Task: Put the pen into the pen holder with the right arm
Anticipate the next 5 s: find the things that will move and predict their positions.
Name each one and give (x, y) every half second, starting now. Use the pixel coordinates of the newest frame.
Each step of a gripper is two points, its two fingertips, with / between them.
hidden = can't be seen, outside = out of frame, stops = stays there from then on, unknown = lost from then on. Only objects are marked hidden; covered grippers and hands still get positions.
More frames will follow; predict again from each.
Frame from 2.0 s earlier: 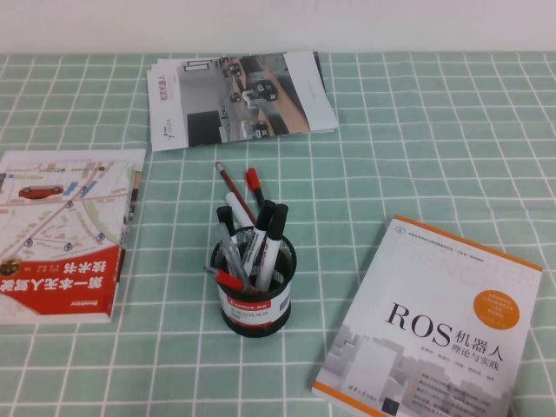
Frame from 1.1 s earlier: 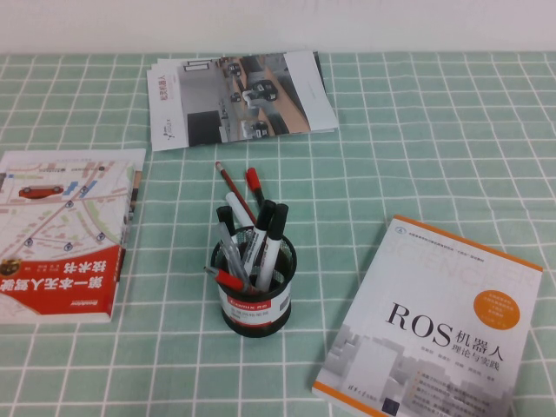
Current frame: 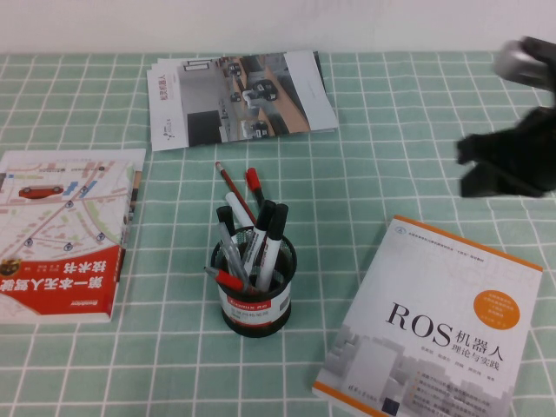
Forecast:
black pen with red cap: (262, 203) (262, 203) (262, 203) (262, 203) (262, 203) (270, 206) (282, 209) (294, 175) (313, 123) (337, 124) (335, 150)
robot's right gripper: (464, 186)/(464, 186) (334, 155)/(334, 155) (270, 163)/(274, 163) (255, 187)/(275, 183) (251, 193)/(270, 188) (263, 197)/(275, 193) (270, 199)/(278, 197) (283, 175)/(289, 172) (285, 92)/(291, 90) (317, 100)/(325, 98) (325, 125)/(332, 121)

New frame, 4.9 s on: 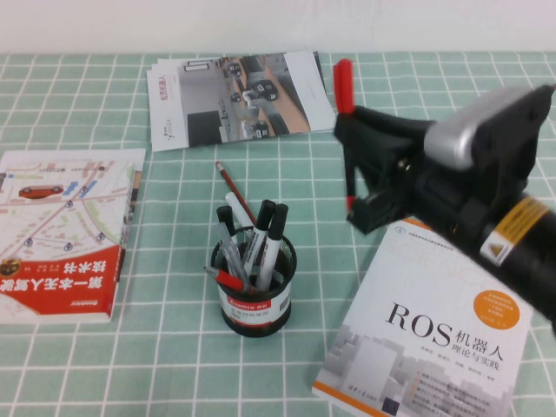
black pen with red cap: (347, 137) (284, 201) (250, 237) (240, 256) (241, 279) (242, 284) stops
robot's right gripper: (341, 121)/(348, 118) (256, 191)/(261, 185) (241, 214)/(247, 208) (231, 227)/(251, 207) (256, 212)/(265, 202) (431, 236)/(432, 235) (501, 319)/(502, 319) outside outside outside outside

